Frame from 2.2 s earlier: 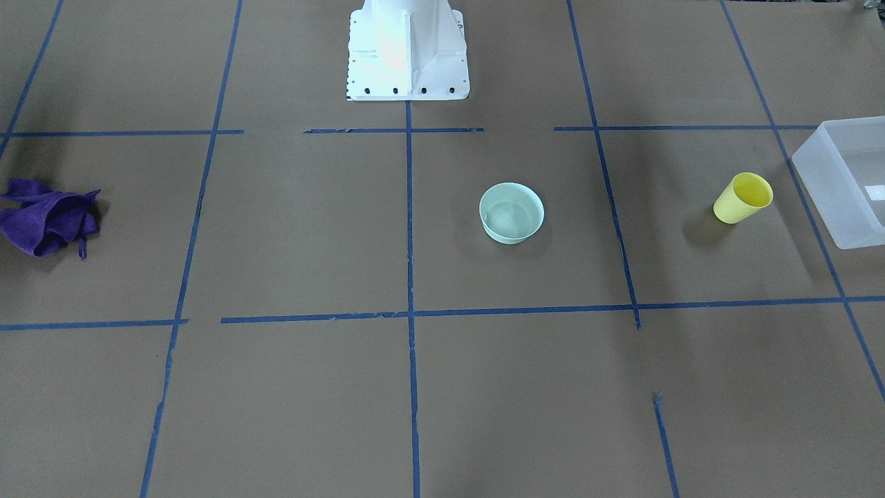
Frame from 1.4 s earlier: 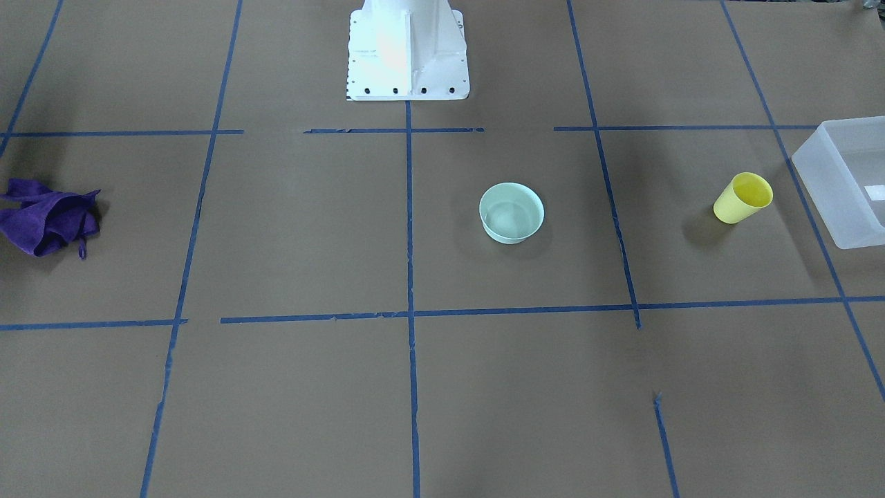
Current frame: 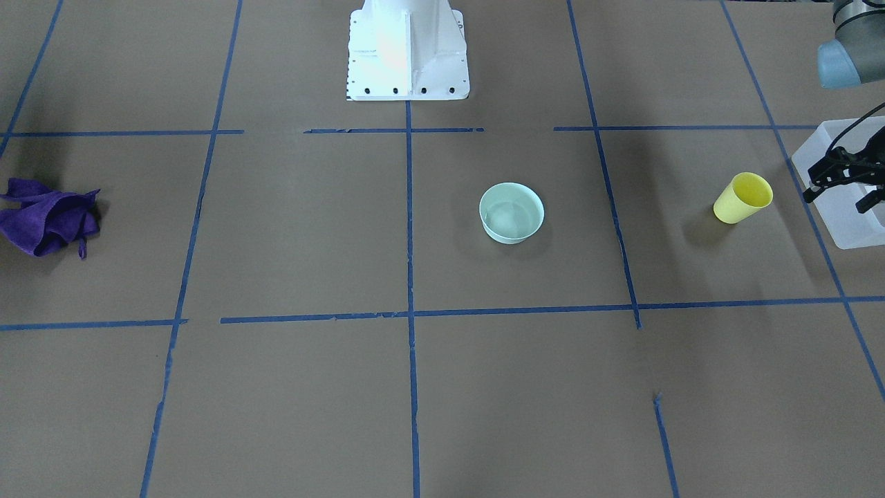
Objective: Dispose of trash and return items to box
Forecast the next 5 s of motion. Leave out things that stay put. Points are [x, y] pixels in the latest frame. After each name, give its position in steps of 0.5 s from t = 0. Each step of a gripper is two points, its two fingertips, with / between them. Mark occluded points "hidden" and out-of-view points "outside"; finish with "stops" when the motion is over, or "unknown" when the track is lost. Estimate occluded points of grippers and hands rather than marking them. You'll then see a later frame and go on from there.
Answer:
yellow cup: [743, 198] [743, 198] [743, 198] [748, 193] [765, 175] [782, 157] hidden hidden hidden hidden hidden
left gripper: outside outside outside outside outside outside outside [59, 200]/[6, 209] [58, 202]/[22, 209] [56, 205]/[38, 210] outside
right gripper: [808, 199]/[860, 210] [769, 195]/[817, 205] [756, 196]/[786, 203] [764, 194]/[773, 198] [784, 174]/[793, 178] [805, 155]/[813, 158] outside outside outside outside outside

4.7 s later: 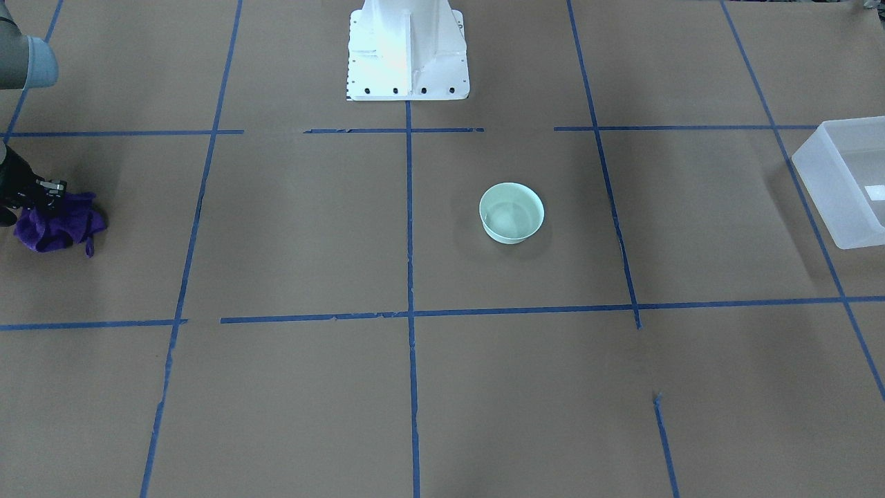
purple cloth: [59, 223] [37, 205] [24, 194] hidden hidden hidden hidden hidden hidden hidden hidden
right gripper: outside outside outside outside outside outside outside outside outside [748, 166]/[798, 170] [690, 166]/[738, 169]

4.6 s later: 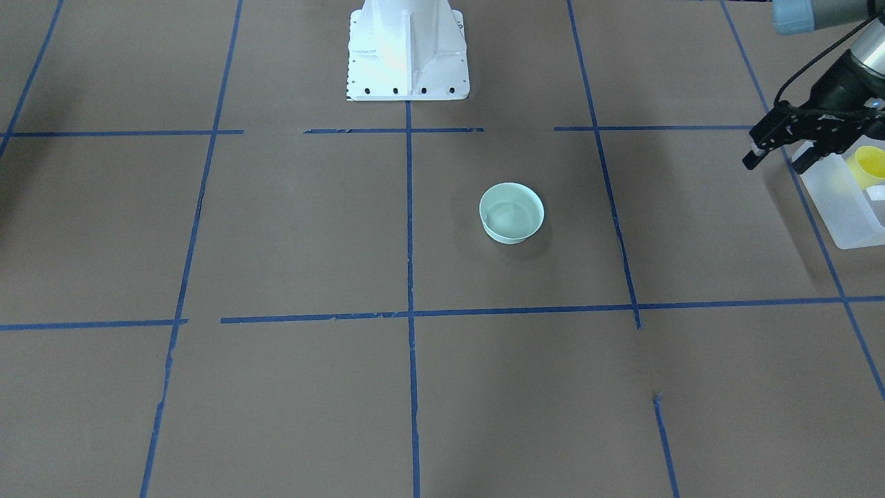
pale green bowl: [512, 213] [512, 213] [512, 213] [512, 213] [512, 213] [512, 213] [510, 210] [508, 204] [528, 195] [635, 202] [741, 210]
right gripper: [748, 166]/[798, 170] [674, 166]/[722, 169] [600, 167]/[647, 168] [545, 171]/[589, 170] [534, 184]/[573, 180] [523, 197]/[557, 190] [522, 202]/[547, 194] [529, 201]/[541, 195] [554, 193]/[562, 188] [664, 202]/[673, 197] [774, 210]/[784, 206]

